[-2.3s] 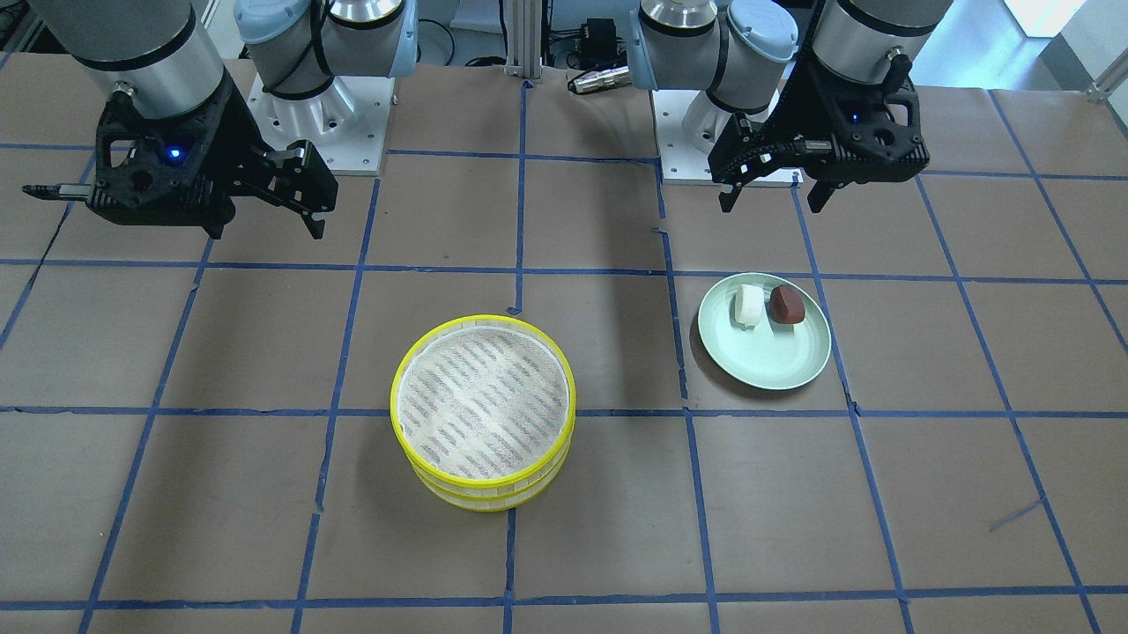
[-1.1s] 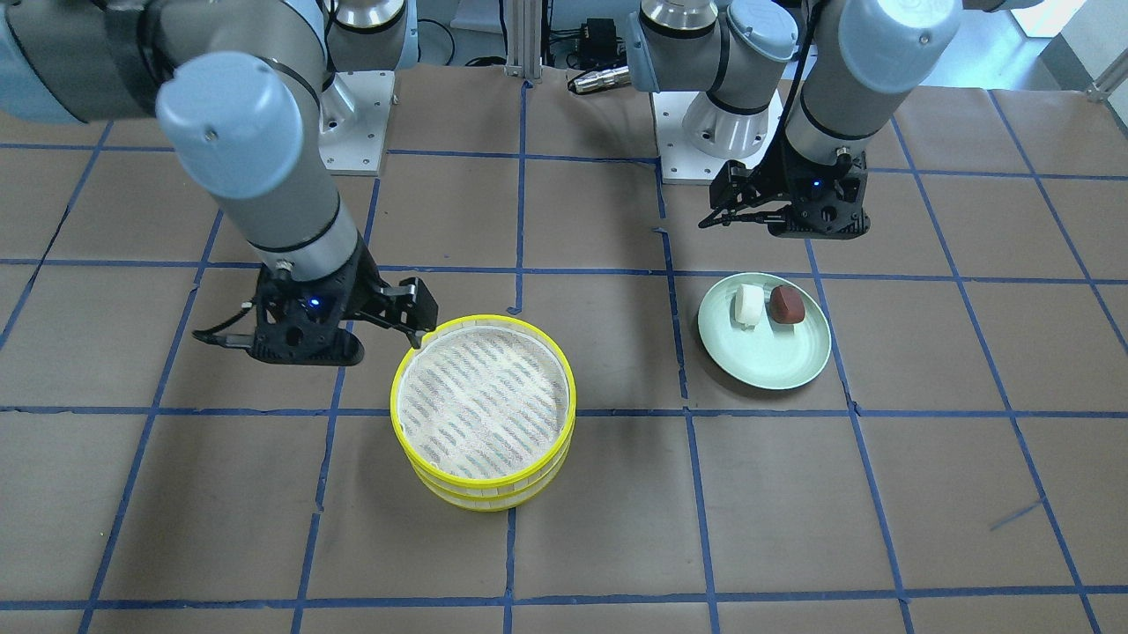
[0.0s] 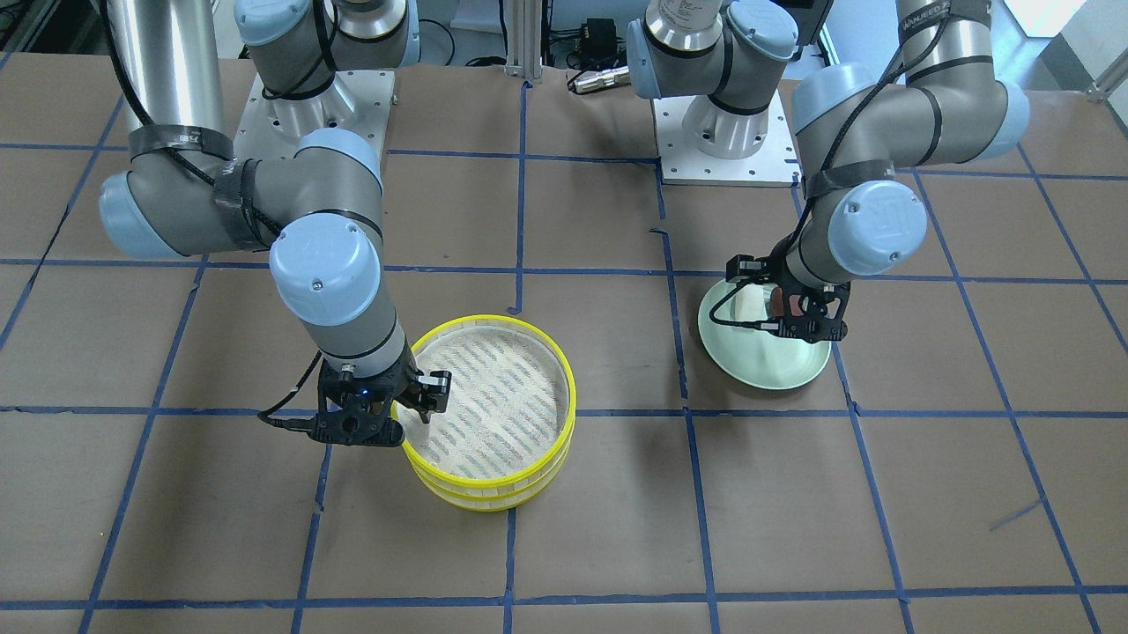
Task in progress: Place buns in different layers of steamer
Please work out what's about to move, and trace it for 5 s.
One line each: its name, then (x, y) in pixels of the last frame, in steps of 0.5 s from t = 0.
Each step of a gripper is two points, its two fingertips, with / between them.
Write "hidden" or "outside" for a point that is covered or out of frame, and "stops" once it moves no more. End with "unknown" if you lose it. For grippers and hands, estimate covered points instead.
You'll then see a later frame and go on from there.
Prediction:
yellow steamer layer: (483, 407) (485, 407) (433, 406) (375, 406) (317, 405) (311, 405) (318, 405) (356, 409) (431, 415) (466, 417) (479, 415)
white cloth liner: (483, 400) (460, 400) (404, 400) (344, 401) (284, 401) (278, 402) (285, 402) (326, 403) (404, 408) (439, 411) (452, 411)
white bun: (749, 306) (749, 306) (702, 318) (650, 331) (598, 344) (525, 393) (467, 435) (467, 435) hidden hidden hidden
robot's left gripper: (789, 284)/(736, 281) (771, 288)/(726, 284) (759, 299)/(731, 297) (743, 316)/(736, 315) (618, 321)/(611, 321) (516, 377)/(508, 378) (539, 381)/(482, 382) (706, 357)/(633, 348) (827, 314)/(762, 306) (826, 304)/(771, 300) (812, 309)/(766, 305)
robot's right gripper: (422, 418)/(380, 415) (402, 404)/(395, 403) (391, 386)/(384, 385) (276, 396)/(269, 395) (228, 400)/(221, 399) (227, 398)/(220, 397) (228, 397)/(221, 396) (288, 392)/(281, 390) (380, 394)/(374, 392) (396, 398)/(390, 396) (396, 397)/(390, 395)

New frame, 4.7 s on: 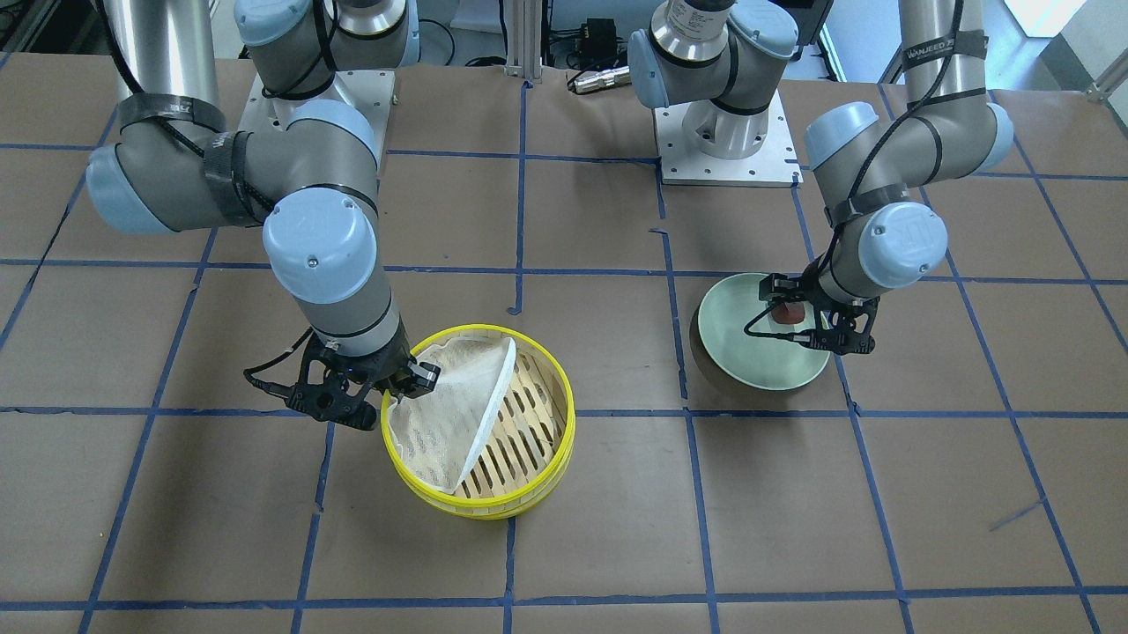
brown bun: (788, 308) (788, 311) (770, 324) (751, 338) (732, 352) (645, 338) (560, 340) (486, 360) (493, 375) (513, 388) (542, 383)
robot's left gripper: (821, 307)/(768, 303) (806, 310)/(770, 307) (797, 333)/(788, 332) (769, 347)/(763, 347) (731, 354)/(725, 354) (623, 336)/(616, 335) (515, 341)/(509, 340) (477, 372)/(471, 371) (504, 385)/(498, 383) (515, 392)/(509, 391) (540, 393)/(486, 385)
robot's right gripper: (394, 397)/(388, 396) (399, 396)/(393, 394) (405, 394)/(399, 393) (404, 392)/(398, 390) (412, 389)/(381, 380) (358, 362)/(283, 349) (288, 288)/(202, 279) (291, 281)/(205, 272) (297, 233)/(208, 226) (301, 214)/(210, 208) (306, 216)/(217, 209)

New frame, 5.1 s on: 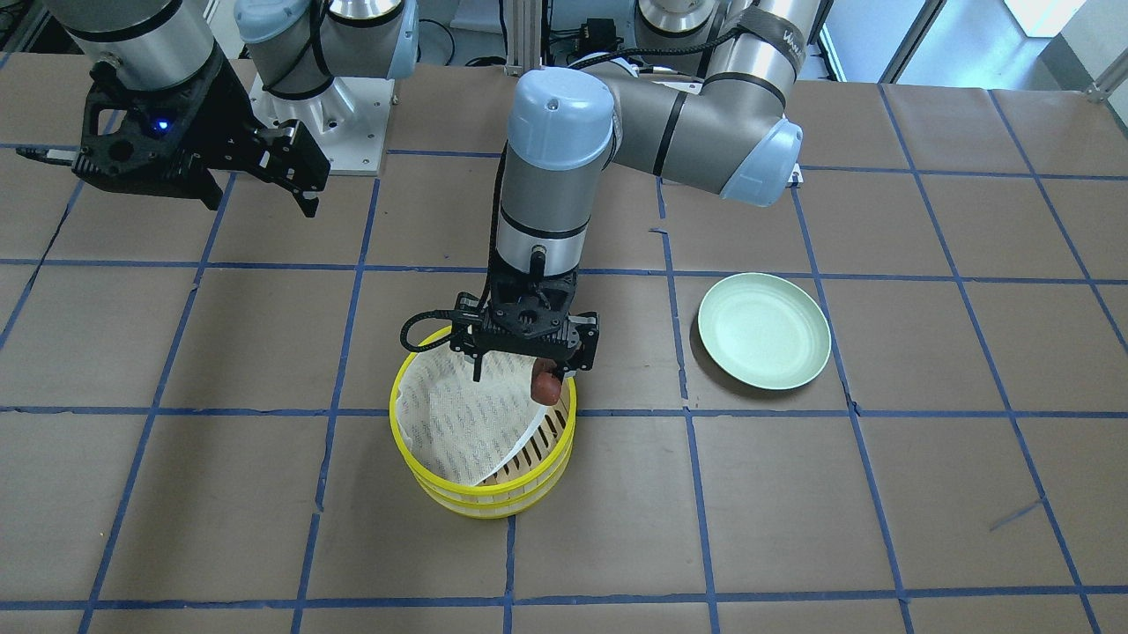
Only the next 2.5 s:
brown bun: (546, 382) (529, 390) (537, 406) (545, 419) stops
robot's left gripper: (544, 392)/(482, 383) (543, 383)/(464, 374) (530, 377)/(452, 367) (571, 374)/(492, 360) (743, 258)/(661, 245) (794, 177)/(712, 167)
robot's right gripper: (306, 216)/(217, 209) (308, 216)/(219, 209) (308, 216)/(220, 210) (309, 217)/(221, 210) (306, 217)/(217, 210) (288, 199)/(194, 194)

